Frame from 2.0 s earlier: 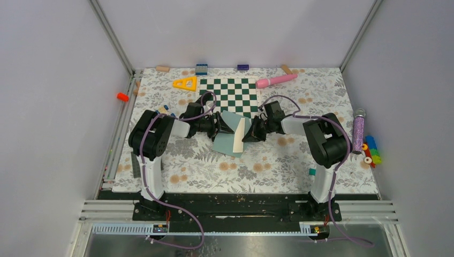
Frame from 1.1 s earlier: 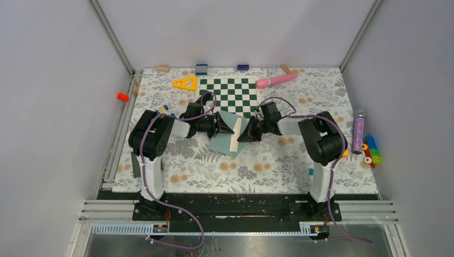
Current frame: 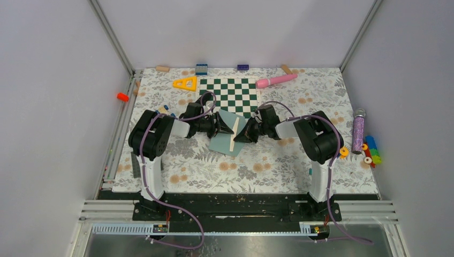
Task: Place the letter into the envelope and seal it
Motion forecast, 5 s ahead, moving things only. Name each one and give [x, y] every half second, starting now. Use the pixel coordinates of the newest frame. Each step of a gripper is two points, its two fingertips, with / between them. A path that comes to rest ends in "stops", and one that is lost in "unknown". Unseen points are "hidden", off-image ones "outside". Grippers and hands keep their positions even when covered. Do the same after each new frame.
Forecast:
teal envelope: [229, 133] [229, 133] [229, 133] [229, 133] [229, 133] [229, 133] [230, 131] [231, 131] [232, 129] [240, 130] [253, 133]
cream folded letter: [231, 133] [231, 133] [231, 133] [231, 133] [231, 133] [231, 133] [233, 132] [233, 131] [234, 130] [242, 130] [254, 132]
robot's right gripper: [234, 140]/[234, 140] [234, 139]/[234, 139] [233, 140]/[233, 140] [233, 140]/[233, 140] [232, 140]/[234, 141] [238, 136]/[241, 138] [252, 133]/[256, 135] [247, 132]/[252, 135] [243, 131]/[247, 134] [243, 136]/[243, 136] [264, 140]/[264, 140]

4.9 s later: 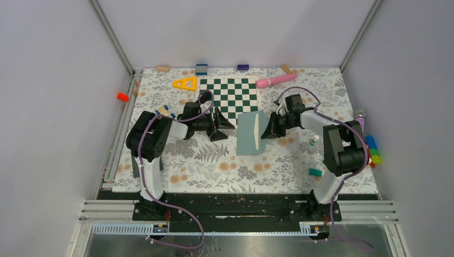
green and white glue stick: [312, 143] [312, 143] [312, 143] [312, 143] [312, 143] hidden [264, 133] [260, 139] hidden hidden hidden
small white glue cap: [312, 147] [312, 147] [312, 147] [312, 147] hidden hidden [259, 134] [256, 142] hidden hidden hidden
robot's left gripper: [227, 137]/[234, 127] [227, 137]/[234, 127] [227, 136]/[235, 127] [228, 133]/[236, 125] [228, 133]/[236, 125] [231, 129]/[238, 122] [251, 127]/[255, 131] [258, 143]/[258, 147] [237, 120]/[240, 120] [184, 93]/[190, 90] [171, 97]/[177, 95]
robot's right gripper: [262, 138]/[262, 138] [275, 139]/[283, 139] [307, 127]/[323, 124] [311, 139]/[326, 136] [312, 144]/[316, 144] [298, 135]/[302, 135] [266, 134]/[268, 133] [263, 140]/[264, 140] [260, 139]/[261, 138] [231, 131]/[234, 129] [223, 136]/[226, 134]

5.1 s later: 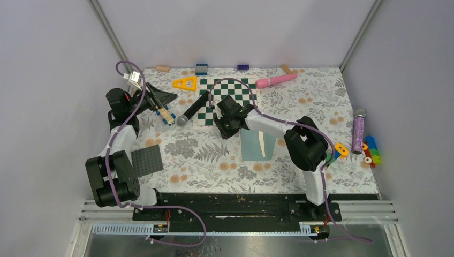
green and white glue stick: hidden hidden hidden hidden [227, 150] [235, 127] [248, 98] [249, 100] [245, 100] [243, 107] [242, 119]
small white glue cap: hidden hidden hidden hidden [231, 153] [238, 132] [248, 105] [246, 106] [243, 105] [240, 113] [239, 125]
robot's left gripper: [171, 97]/[177, 95] [170, 96]/[174, 93] [169, 93]/[172, 91] [168, 93]/[171, 91] [168, 93]/[171, 91] [181, 95]/[183, 95] [231, 102]/[234, 106] [246, 115]/[249, 115] [248, 113]/[249, 113] [247, 116]/[248, 116] [238, 133]/[239, 134]
robot's right gripper: [224, 137]/[226, 135] [224, 141]/[227, 139] [228, 150]/[234, 145] [225, 150]/[231, 145] [224, 149]/[225, 148] [224, 135]/[225, 134] [251, 98]/[252, 98] [248, 96]/[249, 97] [241, 101]/[242, 102] [240, 103]/[243, 104] [249, 119]/[253, 120]

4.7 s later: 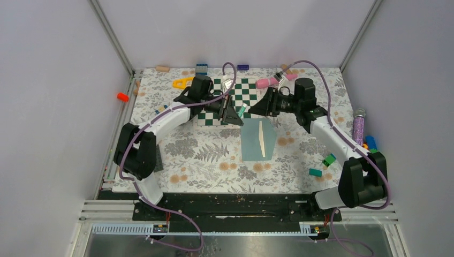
green and white glue stick: [242, 111] [243, 127] [242, 133] [242, 132] [243, 129] [243, 128] [244, 128] [250, 122] [255, 120] [257, 118] [259, 117]
small white glue cap: [239, 117] [239, 131] [239, 137] [239, 135] [239, 132] [239, 131] [240, 131] hidden hidden hidden hidden
robot's left gripper: [243, 123]/[243, 124] [240, 140]/[240, 141] [241, 142]/[242, 144] [240, 139]/[242, 146] [238, 133]/[239, 138] [239, 132]/[241, 135] [240, 133]/[241, 134] [231, 134]/[231, 135] [212, 145]/[214, 146] [213, 141]/[215, 143] [206, 146]/[208, 148]
robot's right gripper: [248, 111]/[252, 111] [247, 122]/[250, 123] [242, 131]/[244, 132] [243, 132]/[244, 133] [247, 124]/[248, 124] [246, 123]/[247, 124] [246, 124]/[247, 125] [254, 118]/[255, 119] [259, 116]/[260, 117] [262, 114]/[263, 115] [264, 113]/[265, 113]

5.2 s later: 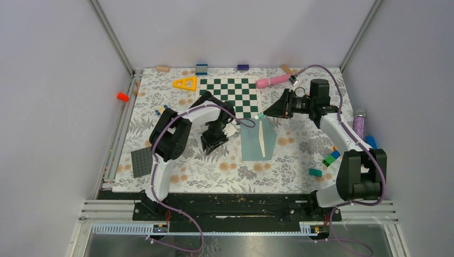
green and white glue stick: [260, 116] [260, 116] [260, 116] [260, 116] [261, 111] [252, 119] [249, 124] [245, 129] stops
robot's left gripper: [205, 151]/[207, 154] [202, 147]/[210, 159] [203, 145]/[212, 158] [211, 139]/[221, 152] [213, 114]/[224, 125] [233, 118]/[235, 126] [242, 128]/[243, 135] [245, 132]/[246, 137] stops
robot's right gripper: [264, 112]/[265, 113] [264, 112]/[265, 113] [264, 112]/[265, 113] [264, 111]/[265, 112] [266, 109]/[267, 110] [255, 119]/[256, 120] [247, 128]/[248, 129] [246, 129]/[246, 129] [245, 129]/[245, 129] [245, 128]/[246, 130] [250, 124]/[251, 126]

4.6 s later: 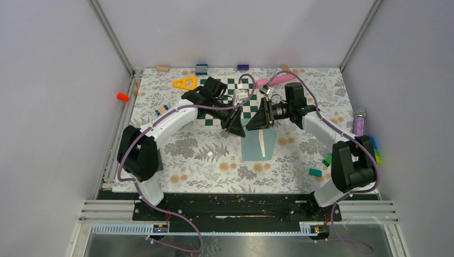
green and white glue stick: [245, 129] [247, 130] [249, 131] [248, 133] [248, 132] [248, 132] [247, 133] [246, 135] [246, 137] stops
robot's right gripper: [246, 127]/[247, 128] [250, 125]/[251, 126] [251, 126]/[252, 127] [253, 126]/[254, 126] [251, 128]/[253, 129] [250, 129]/[251, 129] [250, 129]/[251, 130] [249, 130]/[250, 131] [251, 133]/[252, 131] [248, 131]/[250, 131] [255, 138]/[257, 132]

